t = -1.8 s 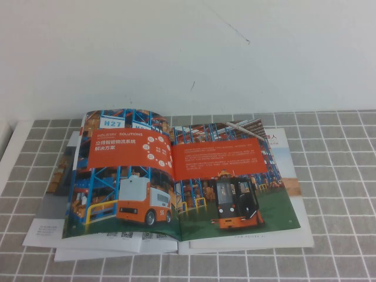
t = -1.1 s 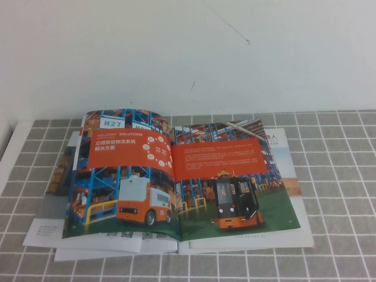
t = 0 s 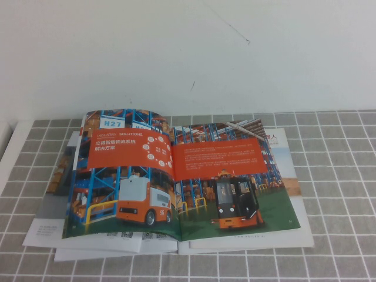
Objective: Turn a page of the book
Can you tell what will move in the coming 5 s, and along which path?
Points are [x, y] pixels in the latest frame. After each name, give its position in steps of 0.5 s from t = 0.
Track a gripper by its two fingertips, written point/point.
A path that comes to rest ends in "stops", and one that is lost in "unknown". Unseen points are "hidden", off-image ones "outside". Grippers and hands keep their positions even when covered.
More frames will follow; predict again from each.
robot's left gripper: outside outside outside outside outside outside outside outside [69, 170]/[69, 170] [121, 133]/[121, 133] [148, 178]/[148, 178]
robot's right gripper: outside outside outside outside outside outside outside outside outside outside [322, 175]/[322, 175]

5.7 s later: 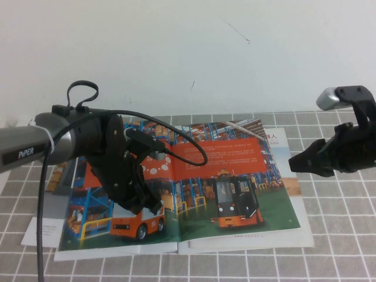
robot's right gripper: [292, 166]/[302, 163] [274, 170]/[285, 168] [269, 184]/[280, 183] [269, 187]/[280, 185] [273, 187]/[284, 185] [269, 184]/[280, 182] [259, 167]/[269, 166] [258, 178]/[268, 176] [251, 173]/[260, 172] [248, 173]/[256, 172] [240, 173]/[248, 171]

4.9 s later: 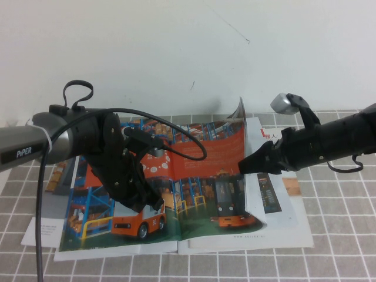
robot's left gripper: [141, 207]/[141, 207] [142, 207]/[142, 207] [142, 207]/[142, 207] [142, 206]/[142, 206] [142, 206]/[142, 206] [142, 206]/[142, 206] [173, 195]/[173, 195] [196, 184]/[196, 184] stops
robot's right gripper: [240, 169]/[247, 168] [244, 172]/[253, 169] [242, 166]/[253, 163] [247, 171]/[259, 165] [229, 178]/[240, 169] [224, 176]/[234, 168] [225, 175]/[235, 166] [223, 173]/[234, 165] [228, 159]/[241, 151] [235, 167]/[247, 158] [228, 163]/[239, 154]

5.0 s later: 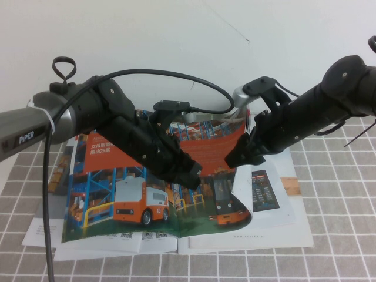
open colourful book: [176, 177] [171, 174] [166, 171] [164, 170] [164, 170] [164, 170] [163, 169] [161, 168] [159, 167] stops
robot's left gripper: [195, 184]/[195, 184] [198, 183]/[198, 183] [210, 174]/[211, 174] [221, 189]/[230, 190] [217, 177]/[227, 179] [218, 185]/[229, 186] [224, 180]/[234, 180] [214, 179]/[224, 180] [218, 177]/[228, 177] [219, 179]/[229, 179] [216, 180]/[226, 181]
robot's right gripper: [228, 163]/[239, 154] [226, 160]/[241, 156] [227, 168]/[241, 164] [227, 169]/[241, 165] [227, 169]/[241, 165] stops

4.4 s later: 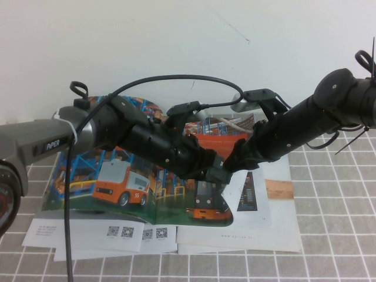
robot's left gripper: [220, 178]/[229, 178] [216, 181]/[226, 182] [218, 181]/[228, 182] [221, 183]/[230, 184] [217, 183]/[227, 184] [218, 183]/[228, 185] [218, 193]/[226, 194] [219, 193]/[226, 194] [219, 193]/[226, 194] [219, 193]/[226, 194] [225, 187]/[233, 188]
robot's right gripper: [225, 168]/[238, 164] [225, 168]/[238, 164] [224, 168]/[238, 164] [224, 169]/[238, 164] [224, 169]/[237, 164] [224, 169]/[237, 164] [224, 169]/[238, 164] [223, 162]/[237, 157] [235, 154]/[242, 150] [258, 177]/[258, 177] [248, 185]/[248, 185]

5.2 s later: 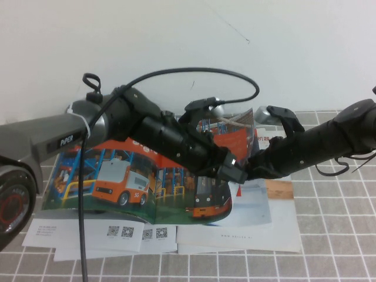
robot's left gripper: [236, 178]/[243, 179] [252, 134]/[259, 135] [198, 83]/[198, 83] [196, 149]/[196, 150] [219, 218]/[219, 218] [221, 208]/[221, 209] [201, 182]/[201, 182] [182, 159]/[182, 160] [112, 172]/[112, 172] [112, 180]/[112, 180] [79, 89]/[79, 89]
robot's right gripper: [241, 176]/[241, 176] [236, 170]/[236, 170] [233, 168]/[233, 168] [229, 161]/[229, 161] [218, 145]/[218, 145] [213, 140]/[213, 140] [216, 146]/[216, 146] [247, 164]/[247, 164] [238, 184]/[238, 184] [191, 162]/[191, 162] [151, 156]/[151, 156]

